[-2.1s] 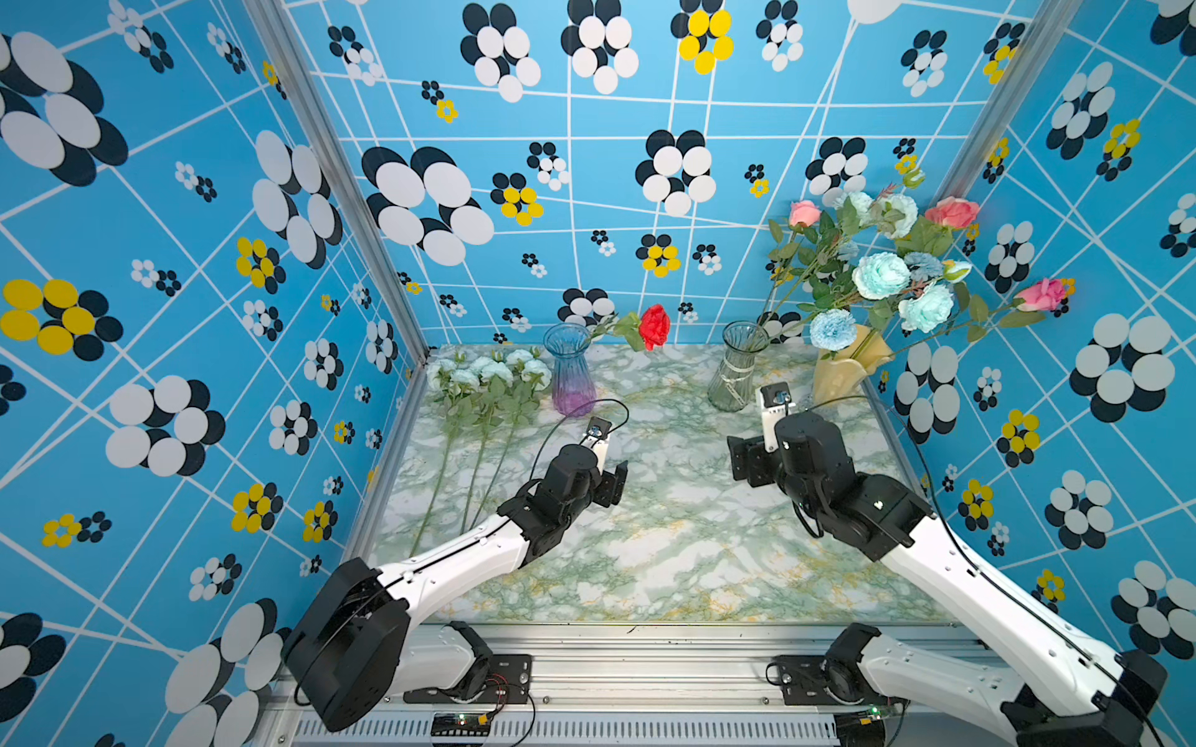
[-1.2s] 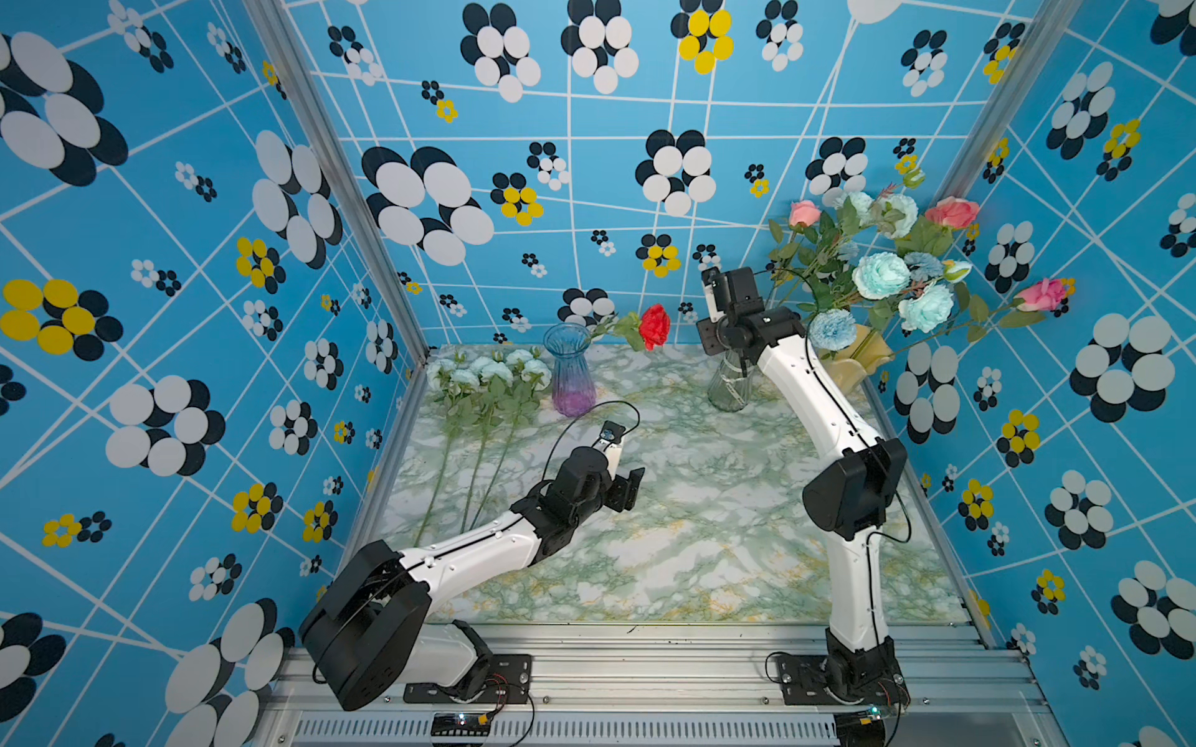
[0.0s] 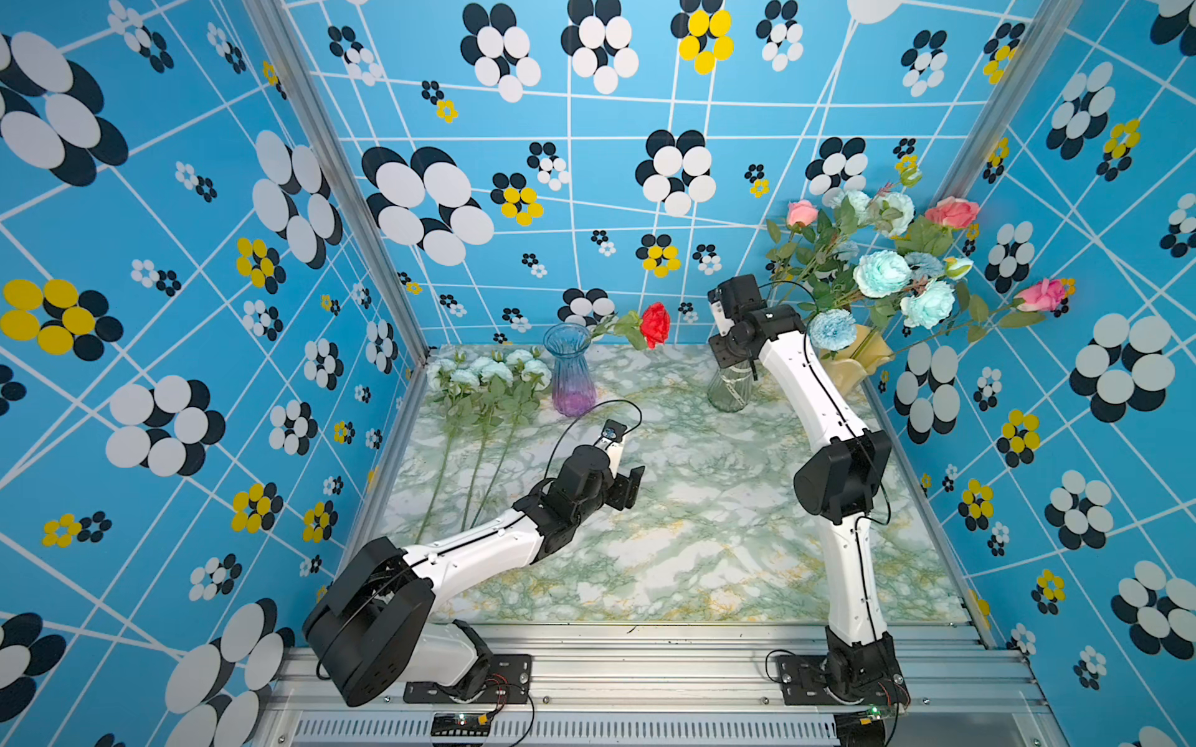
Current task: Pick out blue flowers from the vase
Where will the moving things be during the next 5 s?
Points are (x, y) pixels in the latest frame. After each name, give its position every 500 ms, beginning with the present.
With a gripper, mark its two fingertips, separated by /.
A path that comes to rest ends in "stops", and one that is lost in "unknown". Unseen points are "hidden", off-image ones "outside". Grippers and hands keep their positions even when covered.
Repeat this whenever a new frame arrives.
clear ribbed glass vase: (736, 366) (732, 369) (728, 369) (719, 375) (696, 400) (666, 436) (650, 452) (643, 456) stops
small blue carnation: (796, 342) (795, 343) (793, 344) (793, 358) (781, 398) (760, 449) (747, 469) stops
aqua blue peony branch: (854, 301) (861, 302) (873, 323) (876, 351) (851, 364) (816, 369) (796, 380) (780, 386) (761, 381) stops
pale blue peony branch: (832, 258) (817, 251) (831, 261) (869, 318) (854, 348) (802, 342) (784, 347) (779, 354) (759, 343) stops
light pink rose: (781, 271) (765, 269) (765, 272) (795, 298) (784, 326) (738, 345) (716, 357) (705, 360) (688, 350) stops
robot's left gripper: (611, 454)/(643, 470) (611, 454)/(644, 470) (611, 454)/(644, 470) (611, 454)/(644, 470) (610, 449)/(643, 465) (607, 448)/(641, 464) (599, 445)/(634, 459) (586, 451)/(620, 463) (574, 445)/(608, 452) stops
robot's right gripper: (723, 353)/(742, 345) (723, 356)/(739, 349) (725, 364)/(733, 361) (729, 370)/(733, 368) (704, 405)/(707, 402) (665, 438)/(668, 435) (649, 450)/(652, 446) (639, 459)/(645, 451) (630, 459)/(648, 435) (627, 457)/(650, 429) (688, 527)/(712, 504)

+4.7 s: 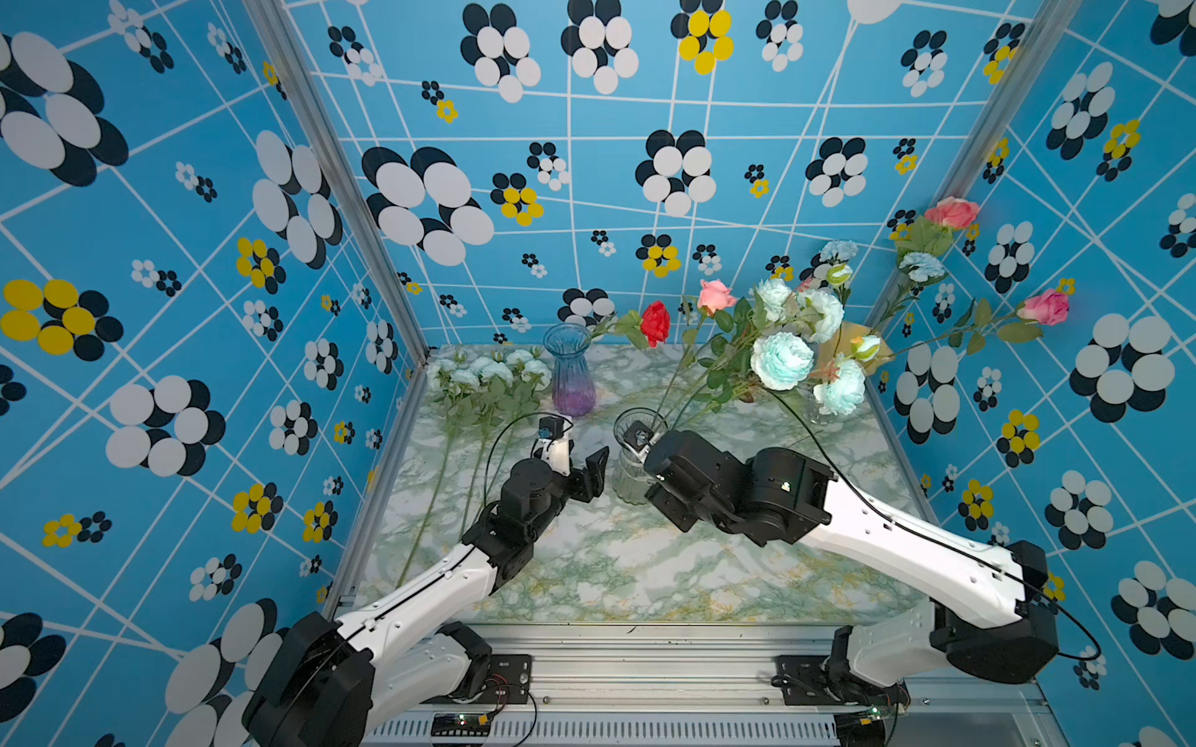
small blue carnation: (742, 469) (742, 469) (742, 469) (740, 467) (738, 463) (738, 450) (738, 437) (738, 437) (738, 438) (738, 450) (740, 467)
robot's right gripper: (655, 488)/(677, 461) (709, 533)/(735, 517) (753, 513)/(782, 514) (742, 494)/(772, 488) (732, 475)/(761, 467) (714, 441)/(741, 433) (734, 430)/(760, 430) (760, 415)/(785, 417) (755, 426)/(777, 427) (762, 456)/(785, 459) (749, 487)/(772, 488)

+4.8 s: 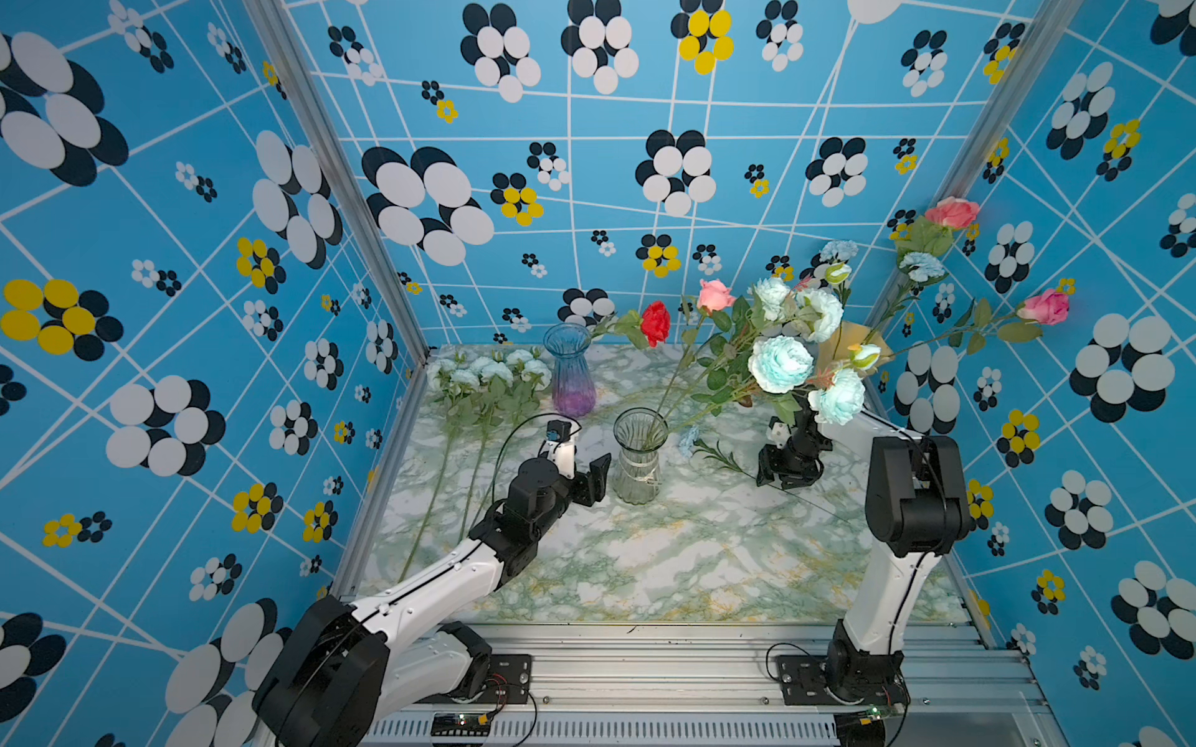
small blue carnation: (738, 465) (742, 470) (746, 473) (757, 477) (779, 481) (795, 483) stops
robot's left gripper: (577, 449)/(610, 457) (577, 449)/(610, 456) (577, 449)/(610, 456) (577, 448)/(610, 456) (576, 448)/(609, 456) (576, 447)/(609, 455) (574, 447)/(608, 455) (570, 438)/(605, 448) (641, 413)/(674, 435) (682, 415)/(703, 437) (693, 412)/(701, 421)
robot's right gripper: (758, 484)/(782, 487) (740, 477)/(760, 474) (745, 477)/(753, 475) (748, 482)/(748, 482) (780, 491)/(781, 491) (794, 497)/(795, 497) (787, 492)/(800, 493) (758, 473)/(777, 474) (744, 471)/(759, 472) (743, 473)/(755, 474) (742, 474)/(749, 474)

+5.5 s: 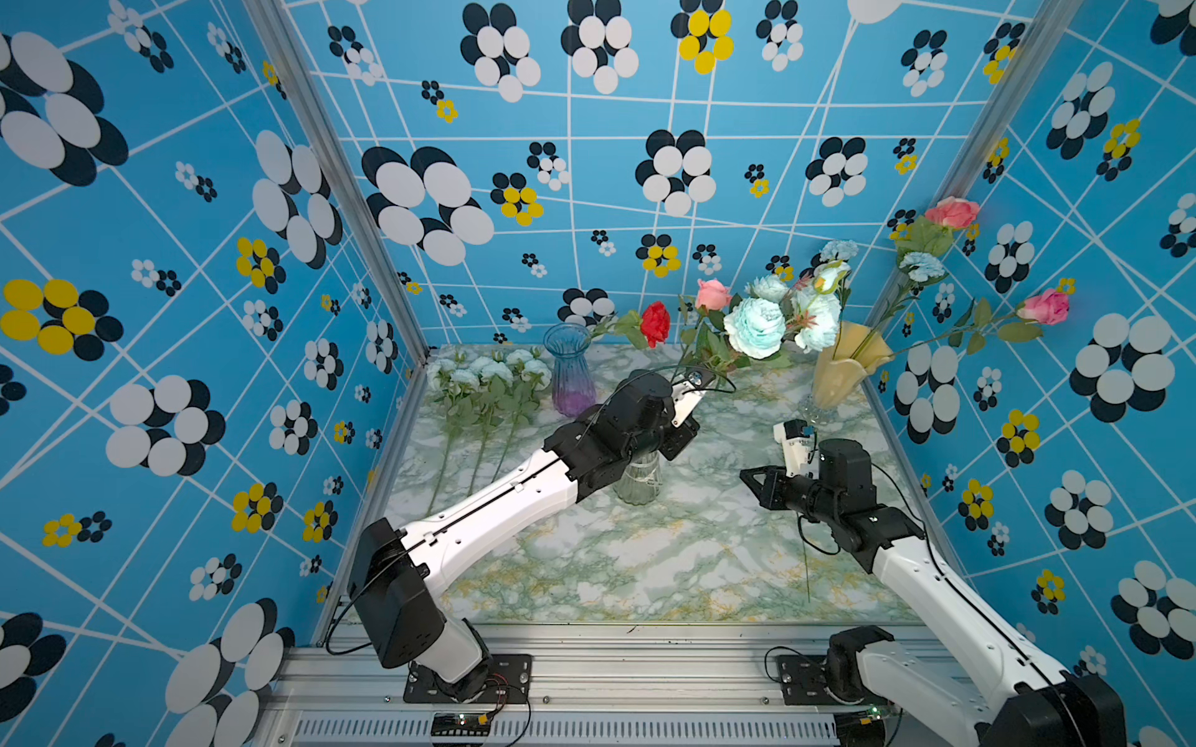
aqua blue peony branch: (742, 349) (738, 310) (734, 271) (719, 226) (713, 260) (704, 319) (686, 343) (677, 345) (673, 346) (684, 342) (741, 324)
robot's left gripper: (690, 405)/(692, 407) (683, 379)/(685, 381) (682, 339)/(685, 342) (666, 311)/(670, 314) (688, 338)/(691, 341) (706, 426)/(708, 428) (699, 431)/(701, 433) (690, 424)/(693, 426) (689, 422)/(691, 424) (678, 425)/(686, 430) (653, 430)/(679, 450)
robot's right gripper: (741, 474)/(746, 475) (739, 474)/(744, 474) (739, 474)/(743, 475) (738, 474)/(744, 475) (740, 474)/(751, 475) (751, 473)/(761, 466) (692, 477)/(700, 465) (675, 465)/(684, 453) (668, 454)/(673, 448) (663, 455)/(664, 454) (691, 441)/(693, 440)

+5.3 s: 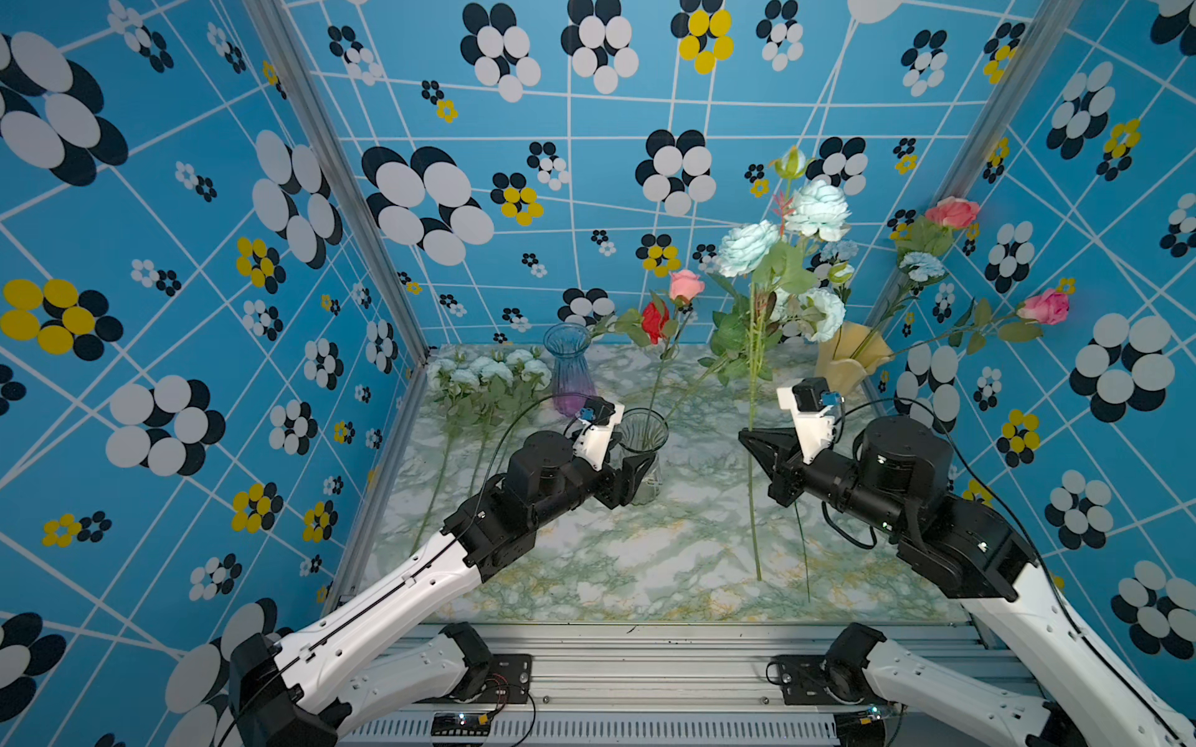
aqua blue peony branch: (772, 314) (877, 312) (903, 345) (837, 378) (785, 398) (773, 411) (772, 428) (772, 432) stops
robot's left gripper: (623, 437)/(654, 457) (603, 455)/(634, 475) (586, 453)/(618, 471) (584, 452)/(617, 470) (587, 455)/(619, 473) (587, 455)/(619, 473) (587, 455)/(619, 473) (587, 455)/(619, 473) (588, 449)/(621, 470) (650, 410)/(677, 431) (688, 370)/(714, 389)
robot's right gripper: (740, 435)/(742, 434) (827, 431)/(830, 430) (850, 449)/(853, 449) (806, 454)/(808, 454) (768, 454)/(770, 455) (759, 468)/(761, 468) (763, 477)/(765, 477) (760, 475)/(773, 475) (756, 468)/(777, 471) (752, 476)/(773, 478) (753, 472)/(784, 473)

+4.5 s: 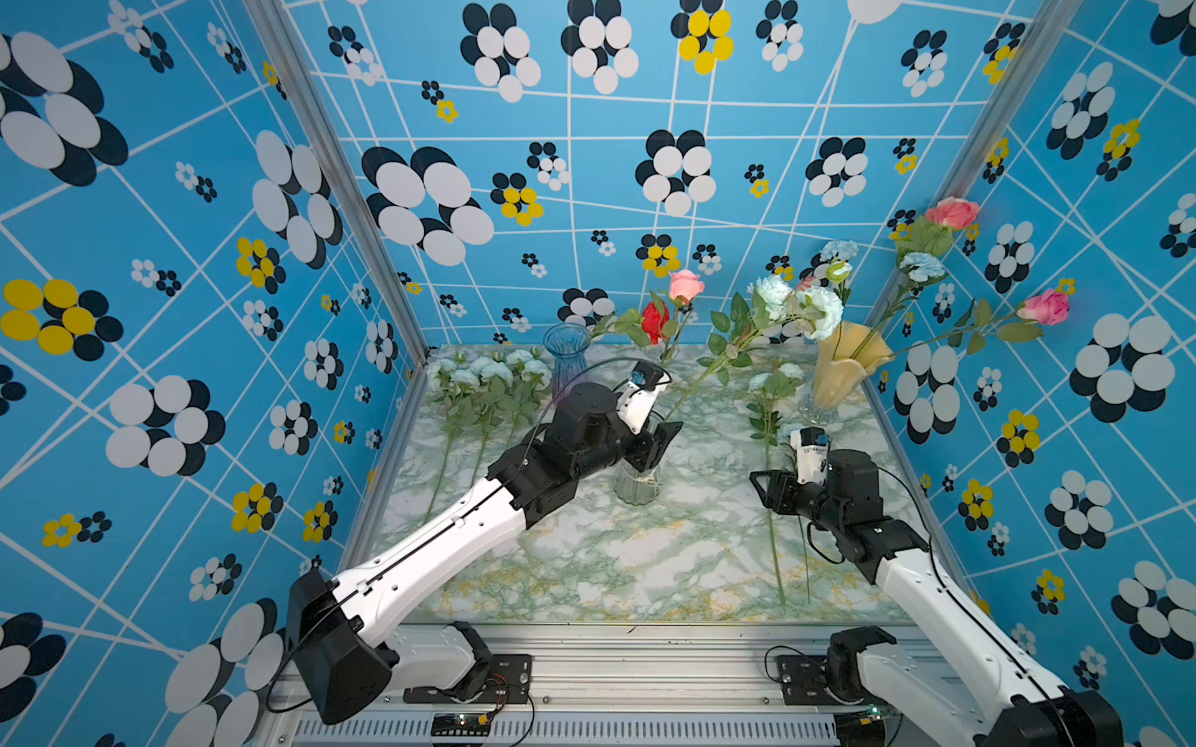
pale blue peony branch: (757, 336) (757, 336) (757, 336) (757, 336) (757, 336) (753, 328) (745, 307) (730, 276) (713, 244) (686, 212) (648, 178)
robot's left gripper: (654, 405)/(681, 426) (689, 370)/(715, 389) (691, 386)/(710, 402) (695, 379)/(712, 394) (695, 380)/(711, 394) (703, 382)/(707, 385) (697, 368)/(699, 371) (684, 351)/(686, 353) (676, 327)/(679, 329) (662, 301)/(665, 303) (669, 277)/(672, 278)

